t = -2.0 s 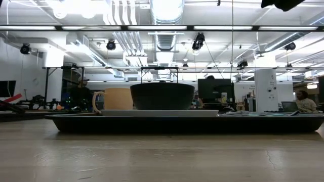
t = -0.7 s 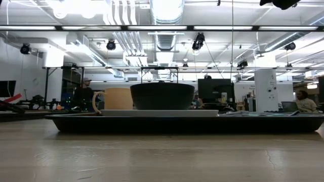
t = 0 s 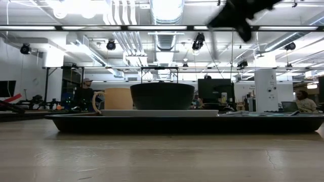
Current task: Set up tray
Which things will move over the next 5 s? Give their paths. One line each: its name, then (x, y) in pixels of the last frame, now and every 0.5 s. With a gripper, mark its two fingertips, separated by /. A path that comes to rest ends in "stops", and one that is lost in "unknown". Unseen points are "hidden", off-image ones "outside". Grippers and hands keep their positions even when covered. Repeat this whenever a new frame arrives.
translucent plastic utensil: (213, 40) (250, 90) (238, 102) (237, 112) (239, 114) stops
robot's left gripper: outside outside outside outside outside outside outside outside (74, 6)/outside (67, 2)/outside (67, 16)/(53, 3)
robot's right gripper: (204, 24)/(204, 24) (236, 87)/(236, 87) (231, 103)/(231, 103) (232, 115)/(232, 115) (234, 119)/(234, 120) (230, 115)/(235, 117) (230, 64)/(235, 68) (240, 17)/(238, 25) outside outside outside

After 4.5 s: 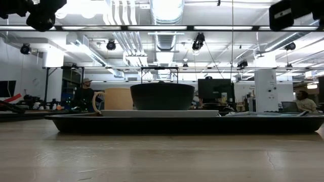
robot's left gripper: (67, 2)/outside (67, 16)/(53, 3) (50, 5)/outside (47, 12)/outside (46, 13)/outside (46, 14)/outside (51, 19)/(25, 4) (75, 46)/(69, 38) (77, 60)/(77, 55) (77, 66)/(77, 63) (77, 66)/(77, 63)
robot's right gripper: outside outside outside outside outside outside outside (307, 27)/(292, 33) (268, 73)/(263, 77) (268, 92)/(264, 93) (267, 88)/(263, 90)

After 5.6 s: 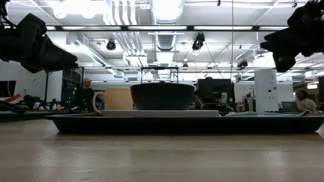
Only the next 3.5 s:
robot's left gripper: (77, 66)/(77, 63) (76, 58)/(76, 51) (75, 53)/(75, 44) (76, 56)/(76, 48) (77, 63)/(77, 58) (77, 69)/(77, 67) (77, 73)/(77, 72) (77, 73)/(77, 72)
robot's right gripper: (265, 41)/(261, 46) (264, 39)/(261, 44) (265, 33)/(262, 38) stops

